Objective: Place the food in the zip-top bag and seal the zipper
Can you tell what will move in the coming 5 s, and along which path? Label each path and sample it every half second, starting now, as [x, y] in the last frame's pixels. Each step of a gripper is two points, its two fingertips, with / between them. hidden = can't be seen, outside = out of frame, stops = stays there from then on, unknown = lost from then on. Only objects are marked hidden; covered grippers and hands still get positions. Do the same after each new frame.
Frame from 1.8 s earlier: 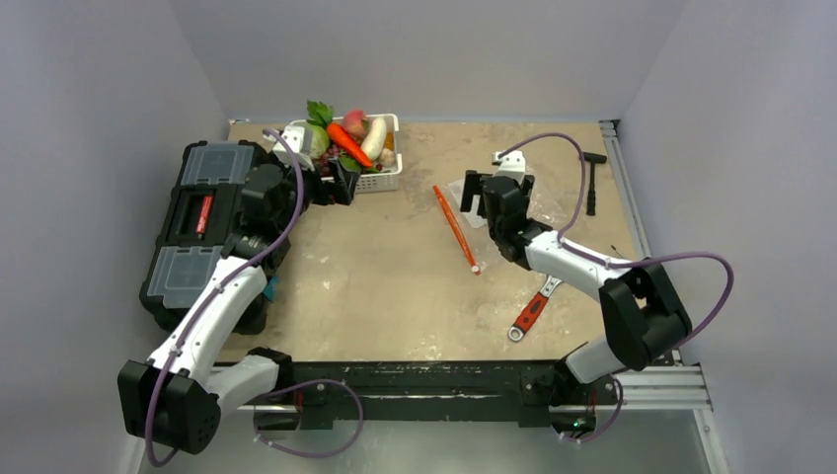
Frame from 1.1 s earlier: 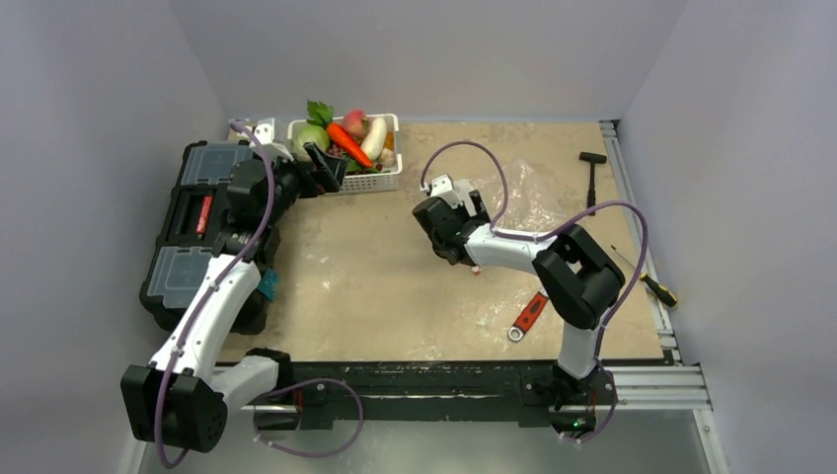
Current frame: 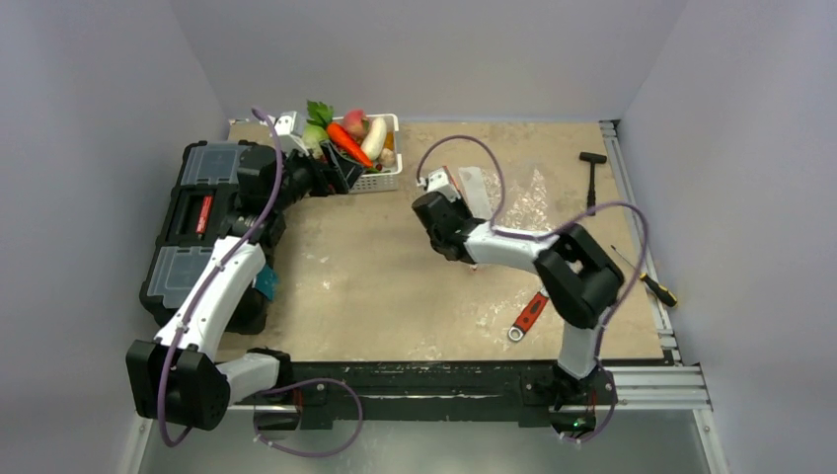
clear zip-top bag with orange zipper: [501, 210] [468, 191] [436, 209] [435, 204] [486, 199] [506, 196] [486, 211] [471, 221] stops
white radish with green leaves: [371, 141] [371, 141] [371, 141] [371, 141] [371, 141] [371, 141] [371, 141] [371, 141] [371, 141] [371, 141] [377, 161]
red-pink peach: [356, 124] [356, 124] [356, 124] [356, 124] [356, 124] [356, 124] [356, 124] [356, 124] [356, 124] [356, 124] [364, 140]
small orange vegetable: [388, 141] [388, 141] [388, 141] [388, 141] [388, 141] [388, 141] [388, 141] [388, 141] [388, 141] [388, 141] [397, 159]
beige garlic bulb: [387, 157] [387, 157] [387, 157] [387, 157] [387, 157] [387, 157] [387, 157] [387, 157] [387, 157] [387, 157] [392, 176]
robot's left gripper: [334, 167]/[364, 167] [397, 198]/[419, 202] [395, 200]/[410, 203] [394, 206]/[401, 209] [391, 207]/[410, 214] [378, 199]/[404, 213] [340, 199]/[377, 194] [340, 171]/[363, 155] [338, 134]/[355, 121] [344, 160]/[356, 143] [349, 179]/[358, 164]
robot's right gripper: [470, 211]/[472, 210] [444, 186]/[445, 185] [414, 208]/[415, 208] [429, 198]/[431, 197] [466, 188]/[468, 188] [520, 192]/[522, 192] [454, 224]/[456, 224] [454, 215]/[456, 215] stops

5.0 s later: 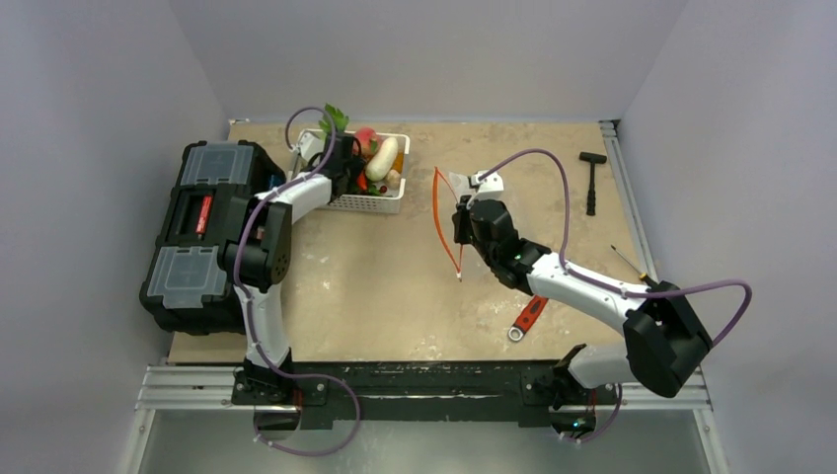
clear zip-top bag with orange zipper: [471, 221] [471, 221] [471, 223] [467, 225] [461, 225] [451, 221] [448, 218] [438, 207] [427, 208] [434, 215] [444, 220]
orange carrot with green leaves: [348, 149] [349, 146] [388, 201] [415, 243] [424, 244] [427, 223] [435, 214] [429, 205] [419, 208] [432, 221] [447, 233]
robot's left gripper: [350, 177]/[358, 164] [351, 174]/[358, 168] [359, 192]/[368, 190] [397, 279]/[404, 276] [411, 269]/[418, 263] [418, 242]/[424, 235] [433, 233]/[440, 226] [425, 223]/[429, 215] [413, 232]/[420, 225] [397, 248]/[428, 233] [394, 253]/[421, 247]
robot's right gripper: [454, 215]/[456, 215] [454, 215]/[456, 215] [456, 215]/[458, 215] [451, 219]/[453, 218] [445, 220]/[447, 219] [440, 220]/[442, 219] [442, 221]/[444, 221] [437, 223]/[439, 223] stops

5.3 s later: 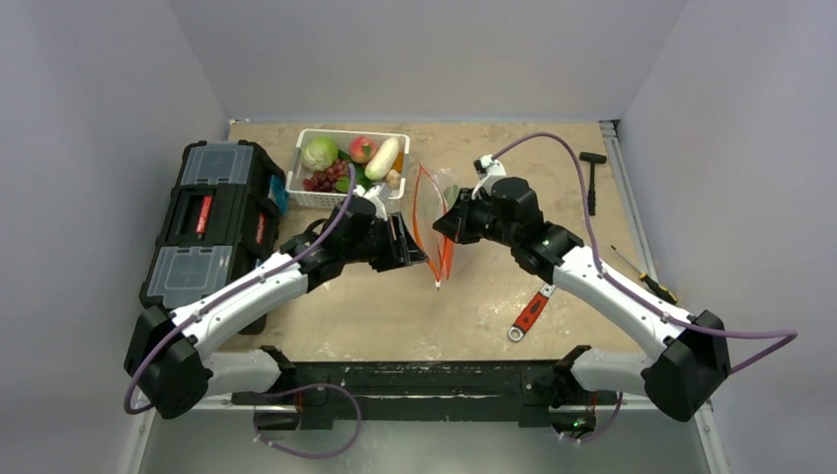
clear zip-top bag with orange zipper: [443, 221] [440, 232] [442, 239] [432, 236] [425, 255] [432, 227] [436, 239] [455, 227] [479, 222] [475, 226] [467, 232]
orange carrot with green leaves: [447, 234] [445, 254] [446, 269] [432, 246] [408, 286] [435, 239] [441, 250] [455, 240] [482, 239] [489, 246] [494, 250]
robot's left gripper: [412, 262]/[426, 258] [440, 253]/[441, 253] [446, 253]/[447, 252] [435, 269]/[436, 268] [417, 274]/[418, 273] [420, 256]/[421, 255] [426, 240]/[427, 239] [407, 248]/[421, 240] [353, 230]/[385, 226] [352, 203]/[383, 198] [361, 158]/[390, 164]
robot's right gripper: [435, 224]/[436, 224] [452, 212]/[454, 211] [448, 219]/[450, 218] [441, 217]/[443, 217] [449, 248]/[451, 248] [449, 223]/[451, 222] [451, 213]/[453, 212] [467, 215]/[470, 214] [495, 195]/[498, 195] [453, 224]/[456, 223] [448, 218]/[450, 218]

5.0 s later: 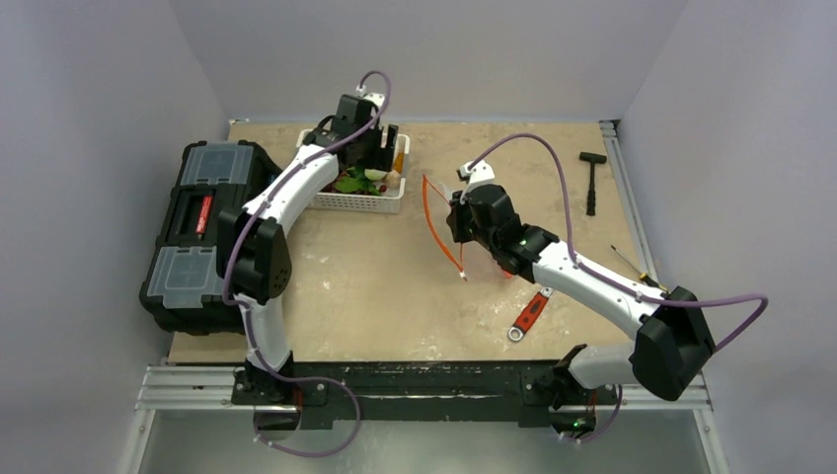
clear zip-top bag with orange zipper: [467, 232] [467, 232] [467, 232] [466, 232] [466, 232] [466, 232] [461, 234] [456, 240] [452, 240] [451, 244] [443, 250]
orange carrot with green leaves: [494, 250] [494, 250] [494, 250] [494, 250] [494, 250] [494, 250] [487, 250] [475, 253] [452, 255] [449, 260] [437, 268]
white radish with green leaves: [378, 162] [378, 162] [379, 161] [385, 154] [386, 150] [376, 136] [363, 142] [407, 176] [419, 183] [439, 186] [445, 192]
robot's left gripper: [362, 158]/[390, 164] [339, 170]/[365, 172] [356, 166]/[375, 166] [372, 165]/[393, 164] [382, 169]/[397, 166] [369, 152]/[385, 150] [359, 151]/[373, 147] [411, 186]/[422, 188] [425, 187]/[433, 191] [452, 187]/[458, 195] [455, 197]/[458, 208]
robot's right gripper: [448, 218]/[450, 218] [448, 218]/[450, 217] [448, 218]/[450, 218] [446, 219]/[448, 219] [445, 220]/[447, 219] [445, 220]/[447, 219] [440, 222]/[442, 222] [433, 230]/[435, 230] [443, 220]/[444, 220] [436, 228]/[437, 228] [435, 227]/[436, 227]

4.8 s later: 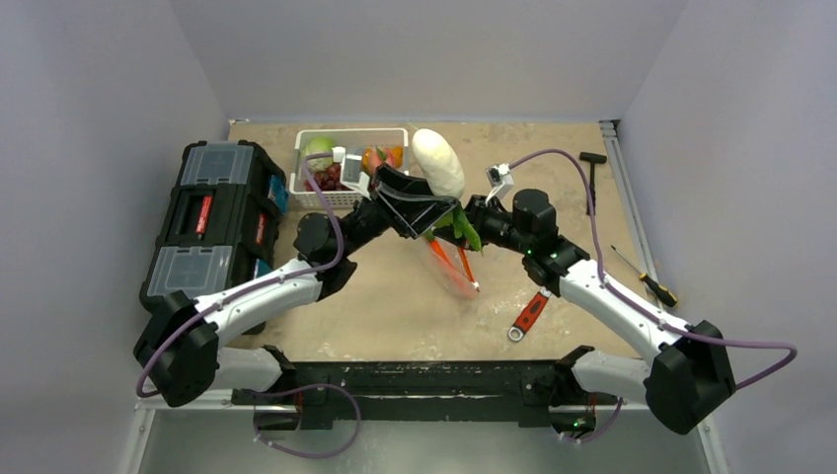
clear zip-top bag with orange zipper: [450, 246] [436, 254] [435, 249] [446, 251] [444, 251] [437, 250] [434, 244] [433, 237] [443, 234] [468, 228] [469, 233]
orange carrot with green leaves: [447, 262] [424, 276] [435, 269] [465, 266] [458, 267] [440, 277] [440, 265] [439, 257] [448, 253] [475, 247] [476, 250]
white radish with green leaves: [445, 181] [446, 205] [432, 209] [426, 223] [423, 232] [422, 236] [425, 240] [426, 249] [435, 247] [463, 243] [466, 245]
robot's left gripper: [453, 185]/[456, 197] [453, 210]/[457, 218] [436, 219]/[442, 223] [424, 239]/[435, 232] [418, 256]/[431, 247] [418, 260]/[431, 252] [422, 266]/[435, 255] [406, 255]/[428, 239] [386, 249]/[412, 241] [341, 227]/[376, 217] [325, 176]/[359, 168]
robot's right gripper: [435, 230]/[436, 230] [436, 224]/[437, 224] [439, 221]/[440, 221] [437, 213]/[438, 213] [433, 210]/[434, 210] [432, 214]/[433, 214] [430, 210]/[431, 209] [430, 212]/[432, 211] [437, 205]/[438, 205] [475, 201]/[478, 201] [472, 208]/[474, 208]

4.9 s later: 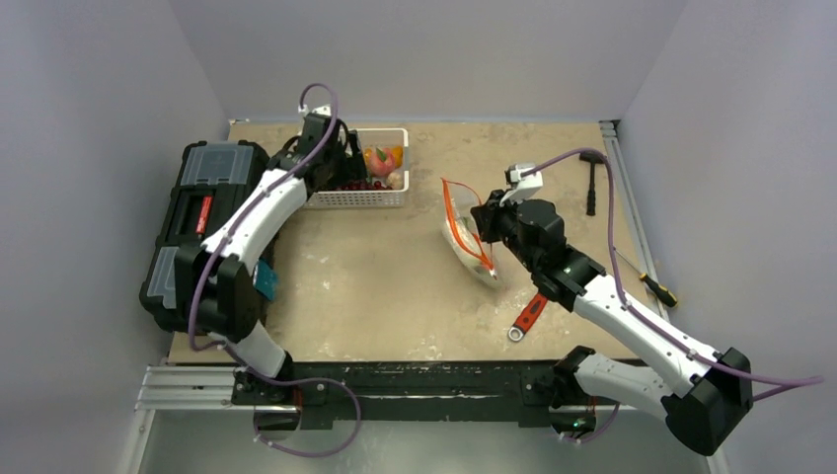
clear zip-top bag with orange zipper: [469, 233] [467, 234] [468, 235] [468, 236] [468, 236] [468, 236] [468, 236] [468, 236] [467, 237] [467, 237] [454, 241]
green cucumber: [353, 165] [353, 165] [355, 166] [356, 166] [356, 164] [359, 180] [360, 180] [356, 148] [394, 194] [432, 258] [446, 249]
red-pink peach: [381, 162] [381, 162] [384, 166] [386, 169] [385, 165] [388, 182] stops
beige garlic bulb: [395, 179] [395, 179] [394, 183] [394, 185] [392, 182] [392, 201] [392, 202] [392, 202] hidden [392, 202] [392, 202]
small yellow pepper: [365, 157] [365, 157] hidden hidden hidden hidden hidden [368, 174] stops
robot's left gripper: [328, 181]/[362, 173] [337, 168]/[364, 162] [361, 172]/[373, 158] [357, 177]/[368, 163] [355, 177]/[365, 163] [357, 196]/[368, 182] [357, 194]/[366, 186] [361, 162]/[371, 153] [386, 217]/[395, 212] [421, 285]/[429, 278] [444, 272]/[450, 260]
robot's right gripper: [473, 208]/[475, 207] [467, 209]/[469, 208] [465, 210]/[467, 209] [464, 210]/[465, 210] [465, 210]/[467, 209] [463, 211]/[465, 210] [464, 210]/[466, 210] [464, 210]/[466, 210] [461, 212]/[463, 211] [463, 212]/[465, 211] [455, 217]/[456, 216]

